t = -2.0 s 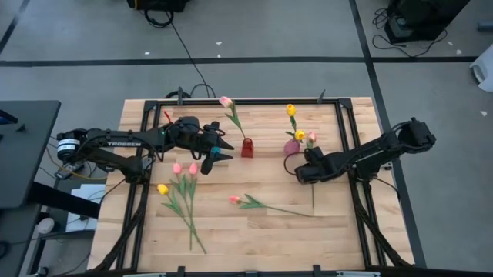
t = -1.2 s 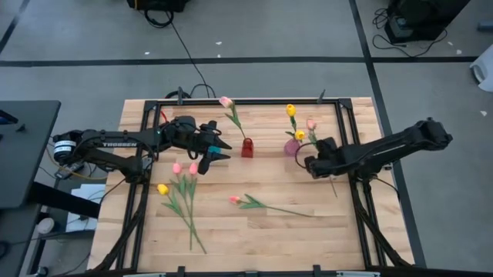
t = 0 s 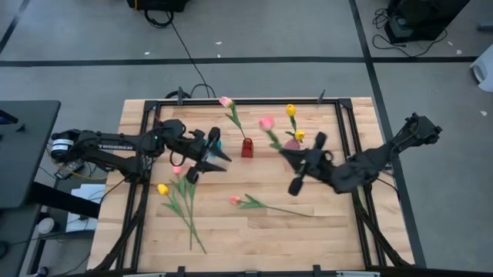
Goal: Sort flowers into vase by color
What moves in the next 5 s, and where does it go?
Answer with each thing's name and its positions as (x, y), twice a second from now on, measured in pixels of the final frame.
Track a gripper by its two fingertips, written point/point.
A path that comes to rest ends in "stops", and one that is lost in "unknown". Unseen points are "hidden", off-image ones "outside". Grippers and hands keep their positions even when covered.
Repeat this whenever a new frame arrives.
pink tulip: (282, 149) (262, 153) (241, 156) (239, 155) (238, 153) (238, 149) (232, 132) (234, 125) (234, 125) (234, 125) (238, 130)
robot's left gripper: (231, 160)/(227, 169) (239, 151)/(236, 160) (240, 153)/(236, 163) (241, 148)/(238, 158) (242, 151)/(241, 154) (242, 147)/(241, 150) (236, 135)/(236, 137) (235, 119)/(235, 120) (235, 122)/(236, 124) (236, 121)/(236, 123) (238, 128)/(239, 130)
robot's right gripper: (280, 150)/(281, 149) (249, 161)/(250, 160) (243, 155)/(243, 154) (240, 155)/(240, 155) (238, 158)/(239, 156) (251, 166)/(254, 158) (266, 173)/(271, 165) (271, 171)/(277, 163) stops

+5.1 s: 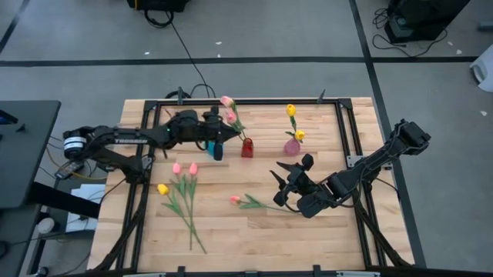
pink tulip: (239, 131) (243, 136) (235, 139) stops
pink tulip: (265, 205) (265, 205) (265, 205) (265, 205) (265, 205) (265, 205) (266, 182) (247, 172) (244, 171) (240, 169) (239, 170)
robot's left gripper: (240, 131)/(241, 132) (246, 135)/(246, 139) (233, 132)/(234, 141) (216, 133)/(216, 142) (217, 151)/(216, 161) (219, 155)/(219, 164) (225, 167)/(223, 177) (236, 170)/(234, 180) (237, 167)/(236, 177) (243, 165)/(243, 174) (248, 169)/(248, 173)
robot's right gripper: (271, 170)/(277, 162) (266, 181)/(270, 173) (265, 188)/(268, 179) (261, 203)/(262, 195) (262, 212)/(263, 204) (267, 209)/(267, 205) (267, 186)/(267, 184) (248, 174)/(249, 172) (236, 168)/(236, 166) stops

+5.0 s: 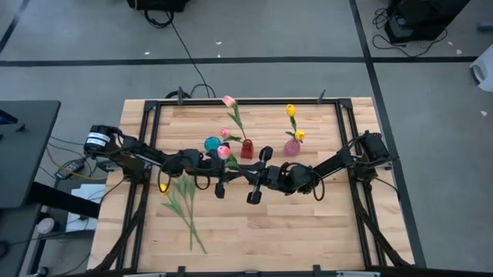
pink tulip: (235, 140) (235, 140) (235, 140) (235, 140) (235, 140) (235, 140) (235, 140) (240, 143) (246, 146) (243, 147) (243, 150)
pink tulip: (239, 170) (242, 163) (244, 156) (249, 159) (251, 161) (253, 154) (252, 139) (250, 138) (247, 137) (247, 137) (248, 145)
pink tulip: (237, 122) (237, 122) (237, 122) (237, 122) (237, 122) (237, 122) (237, 122) (237, 127) (236, 132) (231, 135) (230, 133)
robot's left gripper: (248, 169)/(248, 173) (248, 170)/(248, 171) (249, 172)/(249, 172) (250, 172)/(250, 172) (250, 168)/(249, 171) (240, 158)/(240, 166) (229, 160)/(228, 169) (220, 152)/(220, 160) stops
robot's right gripper: (236, 167)/(236, 166) (240, 169)/(243, 164) (244, 171)/(249, 164) (246, 166)/(252, 159) (248, 160)/(248, 159) (250, 153)/(251, 152) (248, 135)/(249, 134) (245, 133)/(246, 132) (246, 138)/(247, 137) (244, 137)/(245, 136) (245, 147)/(249, 141)

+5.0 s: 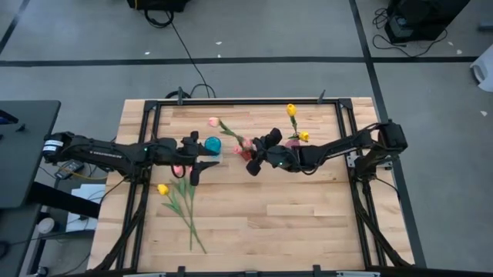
pink tulip: (192, 200) (192, 200) (192, 200) (192, 200) (192, 200) (192, 200) (192, 200) (194, 187) (196, 175) (198, 162) (200, 146)
yellow tulip: (182, 215) (182, 215) (182, 215) (182, 215) (182, 215) (182, 215) (182, 215) (182, 211) (182, 207) (183, 203) (183, 203)
robot's left gripper: (219, 154)/(219, 162) (211, 156)/(213, 163) (196, 182)/(200, 187) (190, 184)/(196, 188) (186, 197)/(193, 201) (188, 197)/(194, 201) (188, 198)/(195, 203) (191, 201)/(194, 202) (196, 180)/(196, 180) (200, 161)/(200, 161) (200, 153)/(200, 153)
robot's right gripper: (245, 147)/(249, 141) (259, 156)/(263, 148) (260, 156)/(263, 148) (262, 159)/(265, 151) (262, 159)/(265, 151) (261, 159)/(264, 151) (261, 159)/(264, 151) (261, 159)/(264, 151) (265, 159)/(268, 151) (263, 154)/(266, 148) (261, 153)/(264, 146)

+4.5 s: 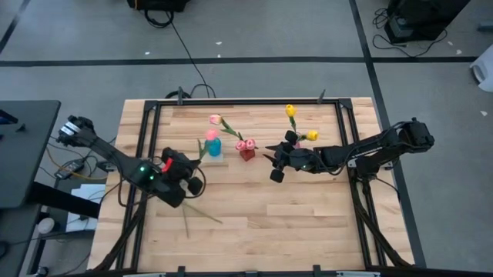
pink tulip: (198, 162) (200, 146) (202, 130) (204, 116) (203, 118) (201, 125) (199, 131) (196, 133) stops
robot's left gripper: (200, 161)/(200, 161) (200, 153)/(200, 153) (205, 136)/(205, 136) (207, 121)/(207, 121) (209, 121)/(209, 121) (209, 125)/(211, 128) (202, 133)/(206, 140) (190, 145)/(194, 151) (188, 175)/(192, 181) (178, 193)/(185, 197) (178, 193)/(185, 196)
robot's right gripper: (263, 154)/(266, 148) (261, 153)/(264, 146) (261, 151)/(264, 145) (261, 152)/(264, 145) (261, 152)/(263, 146) (261, 152)/(264, 146) (261, 153)/(264, 146) (261, 153)/(263, 146) (261, 158)/(263, 151) (262, 169)/(264, 162) (263, 170)/(264, 162)

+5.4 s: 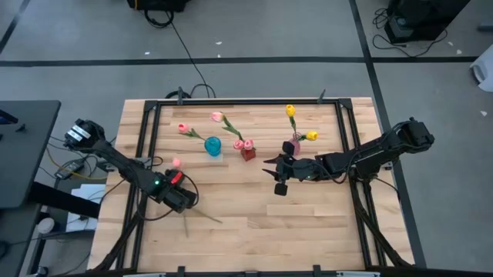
pink tulip: (196, 135) (196, 135) (196, 135) (196, 135) (195, 132) (195, 130) (196, 128) (196, 127) stops
pink tulip: (180, 193) (198, 184) (206, 162) (205, 148) (215, 137) (220, 133) (222, 134) (223, 135) (220, 134) (216, 132) (212, 130)
robot's left gripper: (179, 192)/(184, 194) (196, 187)/(197, 187) (208, 160)/(209, 160) (204, 148)/(204, 148) (219, 139)/(219, 139) (219, 129)/(220, 129) (220, 130)/(220, 130) (222, 133)/(222, 133) (226, 135)/(226, 135) (215, 138)/(216, 138) (212, 135)/(213, 136)

